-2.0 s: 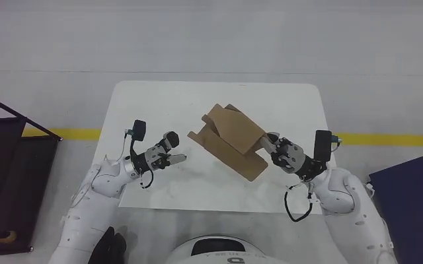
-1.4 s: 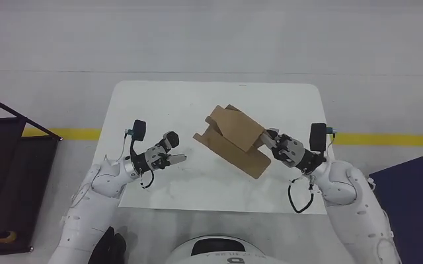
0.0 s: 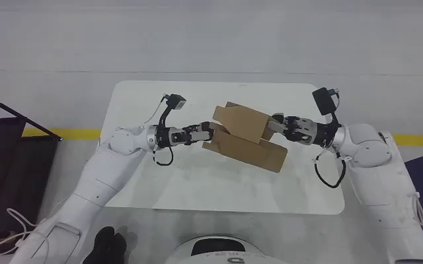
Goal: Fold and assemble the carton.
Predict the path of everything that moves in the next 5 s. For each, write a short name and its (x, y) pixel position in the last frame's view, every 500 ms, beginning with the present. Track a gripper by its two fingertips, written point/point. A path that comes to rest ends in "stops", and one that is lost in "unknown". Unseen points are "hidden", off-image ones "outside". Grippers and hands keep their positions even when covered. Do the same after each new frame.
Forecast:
brown cardboard carton: (245, 136) (246, 147) (247, 150) (247, 152) (246, 154) (245, 155) (243, 155) (240, 154) (239, 155) (238, 157) (234, 153)
robot's left gripper: (214, 130)/(206, 136) (216, 139)/(212, 144) (211, 142)/(204, 149) (213, 149)/(207, 155) (216, 152)/(212, 157) (218, 150)/(214, 155) (223, 155)/(220, 160) (227, 157)/(224, 161) (228, 157)/(228, 157) (226, 155)/(226, 155) (220, 147)/(220, 147)
robot's right gripper: (266, 123)/(266, 122) (264, 132)/(264, 132) (265, 134)/(265, 134) (262, 135)/(262, 135) (261, 137)/(261, 137) (258, 141)/(258, 141) (256, 139)/(256, 138) (253, 138)/(253, 138) (250, 137)/(251, 137) (248, 149)/(247, 136) (243, 165)/(240, 142)

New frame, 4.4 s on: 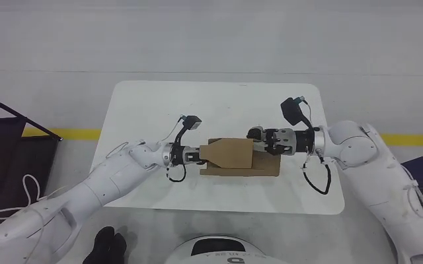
brown cardboard carton: (239, 158) (235, 154) (230, 149) (226, 145) (227, 146) (229, 147) (230, 147) (230, 151) (229, 152) (238, 142) (250, 131)
robot's left gripper: (226, 154)/(226, 155) (221, 147)/(221, 147) (218, 144)/(218, 144) (214, 140)/(214, 140) (211, 135)/(211, 135) (216, 140)/(216, 140) (216, 143)/(216, 143) (216, 147)/(216, 147) (212, 139)/(212, 139) (210, 138)/(204, 140) (218, 166)/(212, 177)
robot's right gripper: (247, 148)/(247, 135) (243, 159)/(241, 142) (253, 162)/(248, 129) (265, 156)/(255, 123) (259, 171)/(244, 140) (243, 171)/(229, 151) (237, 155)/(230, 148) (232, 153)/(228, 149) (224, 165)/(224, 165) (242, 140)/(242, 140) (242, 146)/(242, 146)

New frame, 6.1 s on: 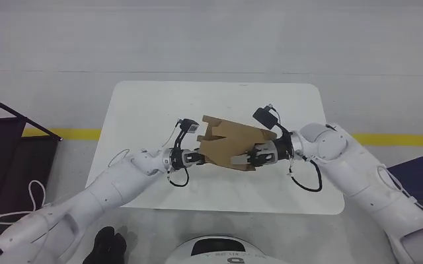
brown cardboard carton: (237, 143) (242, 136) (247, 129) (249, 125) (243, 136) (238, 148) (235, 152) (242, 145) (245, 144) (241, 149) (238, 154)
robot's left gripper: (225, 152)/(225, 152) (219, 152)/(219, 152) (210, 143)/(204, 143) (213, 145)/(197, 147) (217, 144)/(200, 145) (222, 148)/(207, 150) (229, 153)/(218, 156) (217, 140)/(201, 144) (215, 138)/(203, 140) (225, 132)/(212, 129) (227, 129)/(213, 126)
robot's right gripper: (229, 160)/(229, 160) (236, 147)/(236, 147) (251, 129)/(251, 129) (264, 128)/(264, 128) (251, 144)/(251, 145) (238, 150)/(238, 150) (232, 153)/(231, 153) (245, 138)/(244, 138) (242, 147)/(241, 148) (239, 151)/(239, 151) (238, 154)/(237, 154)

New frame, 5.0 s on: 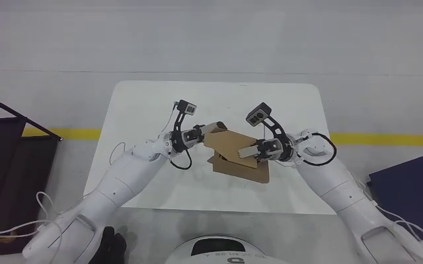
brown cardboard carton: (238, 154) (240, 158) (240, 153) (241, 150) (241, 147) (244, 145) stops
robot's left gripper: (227, 129)/(213, 126) (232, 136)/(221, 139) (233, 139)/(226, 144) (224, 133)/(212, 139) (223, 135)/(209, 148) (212, 131)/(202, 148) (215, 128)/(211, 150) (219, 130)/(217, 148) (225, 133)/(224, 150) (220, 132)/(219, 148) (207, 125)/(205, 139)
robot's right gripper: (238, 154)/(237, 154) (238, 152)/(237, 152) (239, 147)/(239, 147) (241, 144)/(241, 144) (243, 141)/(242, 141) (244, 137)/(244, 138) (241, 139)/(241, 139) (240, 141)/(240, 142) (240, 143)/(240, 143) (241, 141)/(241, 141) (245, 138)/(244, 139)

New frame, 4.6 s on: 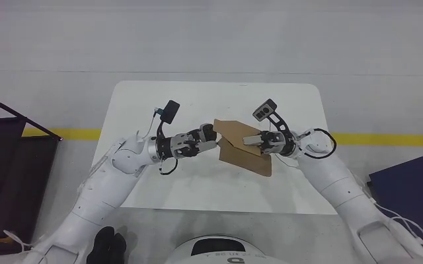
robot's left gripper: (217, 132)/(215, 147) (207, 123)/(206, 135) (217, 125)/(217, 137) (199, 102)/(196, 116) (199, 100)/(178, 97) (227, 118)/(199, 85) (234, 123)/(203, 86) (233, 128)/(201, 90) (227, 131)/(193, 93) (229, 134)/(198, 97) (226, 130)/(190, 93)
robot's right gripper: (242, 140)/(242, 141) (244, 139)/(244, 139) (244, 141)/(243, 141) (248, 136)/(248, 136) (250, 137)/(250, 137) (250, 142)/(250, 142) (250, 141)/(250, 141) (248, 141)/(248, 142) stops

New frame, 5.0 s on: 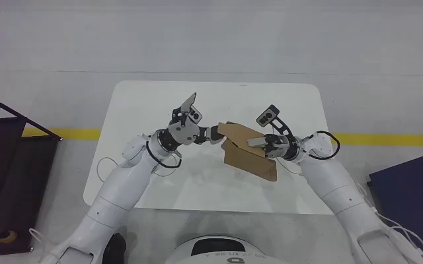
robot's left gripper: (226, 130)/(190, 93) (223, 128)/(189, 91) (227, 134)/(192, 94) (230, 140)/(198, 98) (233, 140)/(204, 100) (238, 142)/(216, 106) (237, 149)/(221, 114) (214, 131)/(186, 100) (220, 145)/(213, 120) (232, 150)/(227, 125) (232, 158)/(227, 134)

